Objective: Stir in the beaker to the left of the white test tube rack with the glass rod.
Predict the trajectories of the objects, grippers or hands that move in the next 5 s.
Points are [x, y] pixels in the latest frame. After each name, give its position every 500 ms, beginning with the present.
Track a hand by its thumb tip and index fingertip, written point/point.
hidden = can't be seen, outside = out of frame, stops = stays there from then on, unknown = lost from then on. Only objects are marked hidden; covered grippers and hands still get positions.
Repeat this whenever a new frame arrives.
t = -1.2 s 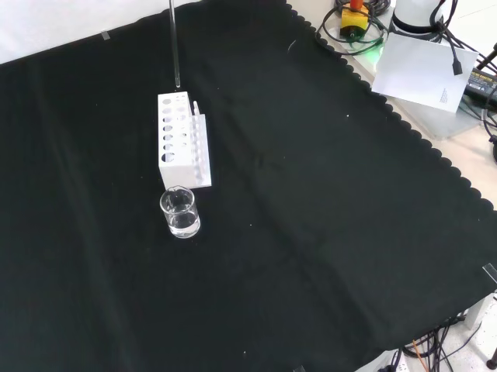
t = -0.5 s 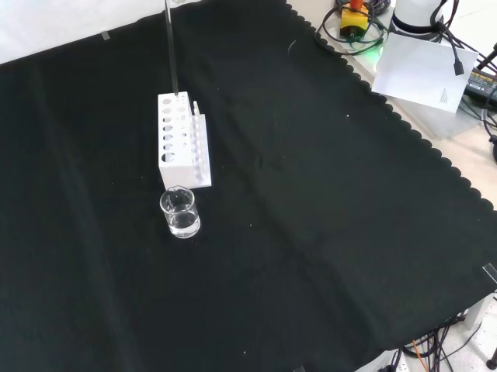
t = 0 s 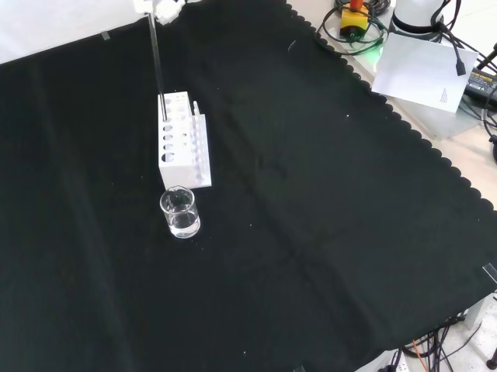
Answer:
glass rod: [157, 61] [157, 93] [160, 123] [162, 150] [165, 168] [170, 183] [174, 174] [176, 169] [172, 180] [167, 176] [174, 170]
white robot hand: [157, 13]/[147, 9] [155, 47]/[145, 43] [158, 80]/[148, 78] [160, 111]/[149, 110] [162, 132]/[152, 133] [168, 150]/[158, 153] [172, 141]/[162, 143] [175, 135]/[165, 138] [171, 146]/[161, 149] [166, 142]/[155, 145] [174, 137]/[163, 139]

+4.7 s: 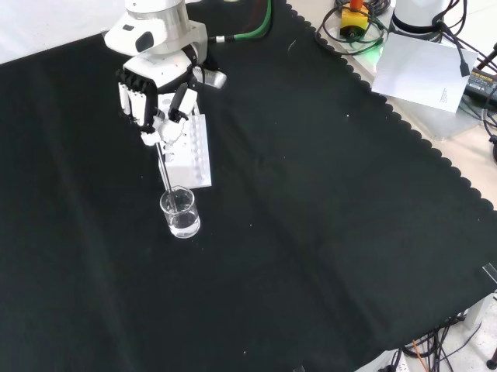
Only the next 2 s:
glass rod: [165, 170] [180, 169] [174, 186] [177, 176] [180, 167]
white robot hand: [164, 137]/[153, 139] [180, 136]/[170, 139] [174, 153]/[164, 156] [177, 143]/[167, 146] [179, 134]/[169, 136]

